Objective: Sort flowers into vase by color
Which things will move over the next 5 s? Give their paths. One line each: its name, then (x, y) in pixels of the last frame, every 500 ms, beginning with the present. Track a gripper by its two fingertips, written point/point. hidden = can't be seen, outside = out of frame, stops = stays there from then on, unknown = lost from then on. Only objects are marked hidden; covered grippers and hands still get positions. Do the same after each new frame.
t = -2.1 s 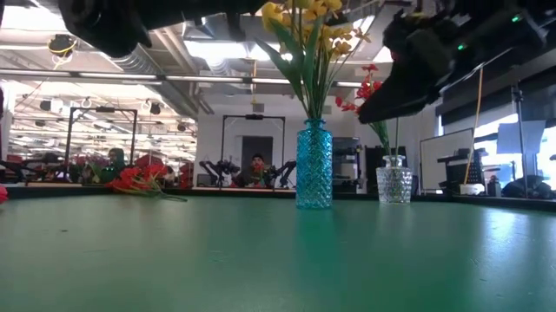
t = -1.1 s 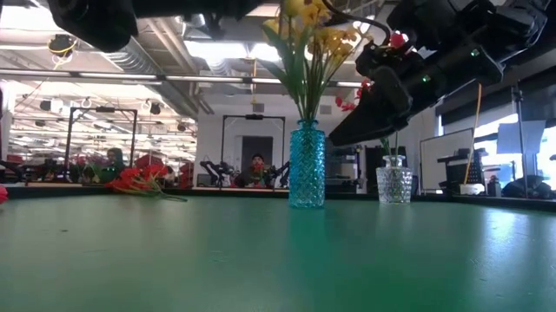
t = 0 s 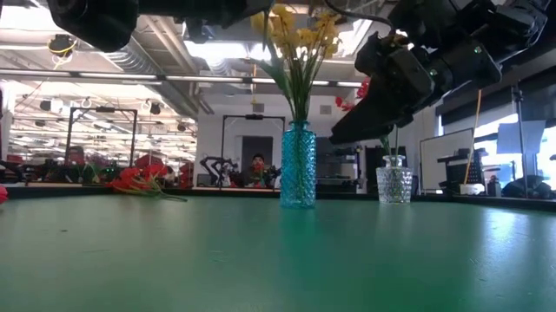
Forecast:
yellow flower bunch with grassy leaves: (266, 10) (267, 8) (271, 7) (277, 7) (283, 7) (298, 7) (314, 7) (333, 8) (350, 10) (347, 15) (339, 25)
robot's left gripper: outside outside (289, 33)/(289, 33) outside outside outside outside outside (283, 45)/(290, 35) (299, 98)/(305, 88) (295, 112)/(301, 103)
robot's right gripper: (331, 125)/(330, 136) (337, 134)/(336, 144) (337, 128)/(334, 140) (348, 51)/(335, 78) outside outside outside outside (347, 0)/(347, 0) (340, 8)/(340, 8) (323, 31)/(323, 31)

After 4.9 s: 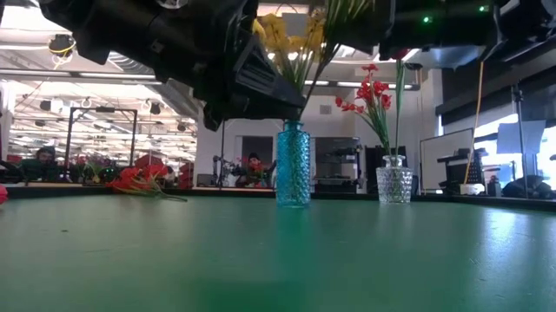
yellow tulip: (278, 87) (273, 88) (272, 88) (272, 88) (272, 87) (276, 87) (280, 87) (282, 87) (282, 87) (286, 87) (294, 84)
yellow flower bunch with grassy leaves: (340, 24) (339, 30) (339, 32) (339, 33) (339, 33) (339, 33) (339, 33) (339, 33) (339, 33) (331, 29) (327, 24)
robot's left gripper: (295, 112)/(301, 103) (295, 112)/(300, 103) (254, 97)/(261, 94) (256, 130)/(261, 125) (256, 131)/(264, 120) (272, 149)/(284, 144) (278, 144)/(291, 141) (289, 130)/(303, 124) (287, 135)/(296, 132) (288, 139)/(295, 137) (293, 141)/(296, 140)
robot's right gripper: (325, 28)/(325, 28) (322, 40)/(322, 40) (322, 45)/(322, 45) (322, 44)/(322, 44) (322, 44)/(322, 44) (322, 45)/(322, 45) (322, 45)/(322, 45) (322, 46)/(322, 46) (322, 46)/(322, 46) (318, 39)/(318, 39) (317, 34)/(318, 34)

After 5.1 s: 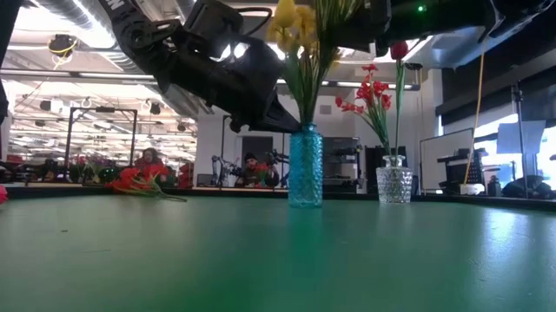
blue glass vase: (305, 166) (306, 166) (306, 166) (306, 166) (306, 166) (306, 166) (306, 166) (313, 164) (317, 164) (317, 164) (309, 163)
yellow tulip: (295, 83) (300, 82) (301, 82) (301, 82) (301, 82) (301, 82) (301, 82) (304, 77) (307, 75) (308, 74) (302, 73)
yellow flower bunch: (307, 84) (309, 82) (311, 82) (311, 82) (311, 82) (311, 82) (311, 82) (315, 77) (317, 75) (317, 74) (309, 73)
yellow flower bunch with grassy leaves: (327, 23) (330, 36) (333, 44) (333, 45) (333, 45) (333, 45) (333, 45) (333, 46) (334, 49) (334, 53) (325, 60)
robot's left gripper: (294, 141)/(296, 140) (296, 141)/(297, 140) (296, 140)/(297, 140) (268, 134)/(272, 132) (270, 101)/(276, 97) (273, 122)/(278, 119) (293, 159)/(298, 155) (308, 153)/(311, 148) (308, 159)/(311, 154) stops
robot's right gripper: (320, 35)/(320, 36) (321, 57)/(321, 57) (322, 61)/(322, 61) (322, 62)/(322, 62) (322, 63)/(322, 63) (320, 60)/(321, 60) (320, 59)/(320, 59) (320, 57)/(320, 57) (323, 68)/(323, 68) (324, 85)/(325, 85) (318, 87)/(320, 91)

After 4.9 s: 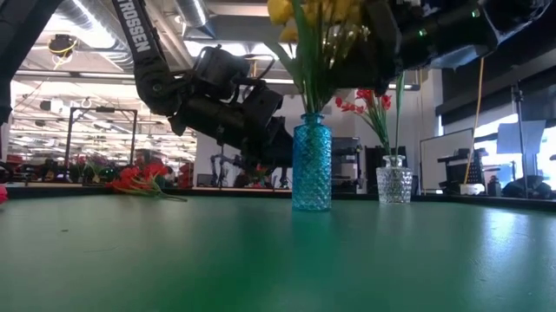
blue glass vase: (312, 163) (296, 162) (307, 162) stops
yellow tulip: (304, 74) (292, 69) (301, 68) stops
yellow flower bunch: (313, 74) (294, 69) (309, 69) stops
yellow flower bunch with grassy leaves: (330, 59) (307, 62) (328, 62) stops
pinkish-red tulip: (2, 194) (2, 194) (2, 194) (2, 194) (2, 194) (2, 194) (2, 194) (2, 194) (1, 195) (1, 196) (10, 182)
robot's left gripper: (307, 161)/(310, 156) (304, 168)/(307, 164) (301, 174)/(304, 169) (279, 196)/(283, 193) (227, 160)/(232, 156) (122, 109)/(128, 95) outside outside outside outside outside
robot's right gripper: (319, 89)/(320, 91) (326, 99)/(330, 109) (348, 43)/(348, 65) (380, 49)/(378, 71) (401, 36)/(396, 62) (406, 47)/(401, 71) stops

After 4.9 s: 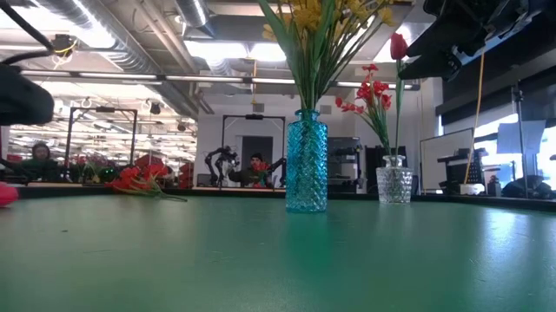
pinkish-red tulip: (4, 194) (30, 132) hidden hidden hidden hidden hidden (415, 7) (425, 26) (411, 67) (403, 35)
robot's left gripper: outside (19, 139)/(19, 139) outside outside outside outside outside outside outside (207, 54)/(218, 51) (212, 102)/(222, 97)
robot's right gripper: (408, 48)/(402, 72) (410, 46)/(404, 70) outside outside outside outside outside outside outside (403, 56)/(403, 56) (384, 16)/(384, 16)

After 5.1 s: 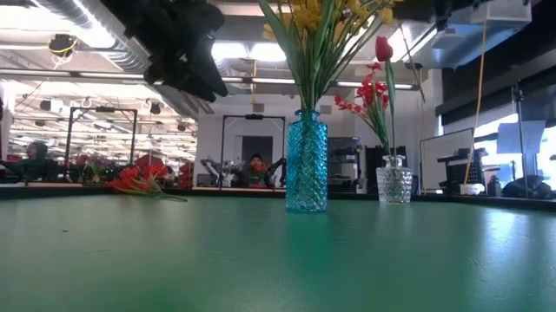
pinkish-red tulip: (401, 24) (406, 56) (404, 76) (387, 107) (383, 113) (379, 117) stops
red flower bunch: (143, 183) (143, 183) (143, 183) (143, 183) (143, 183) (143, 183) (143, 183) (143, 183) (152, 171) (176, 140) (200, 110)
robot's left gripper: (214, 100)/(224, 95) (231, 84)/(241, 76) (234, 82)/(243, 73) (234, 81)/(243, 72) (230, 85)/(240, 76) (169, 130)/(185, 127) (160, 157)/(176, 156) (153, 182)/(170, 181) (143, 197)/(160, 198) (155, 198)/(158, 199) (183, 146)/(183, 146)
robot's right gripper: (390, 7)/(390, 8) (402, 43)/(402, 44) (401, 61)/(401, 61) (386, 91)/(387, 92) (385, 98)/(393, 103) (407, 47)/(409, 66) outside/(433, 18) outside/(439, 8) outside/(439, 6) outside/(439, 7) outside/(442, 2)

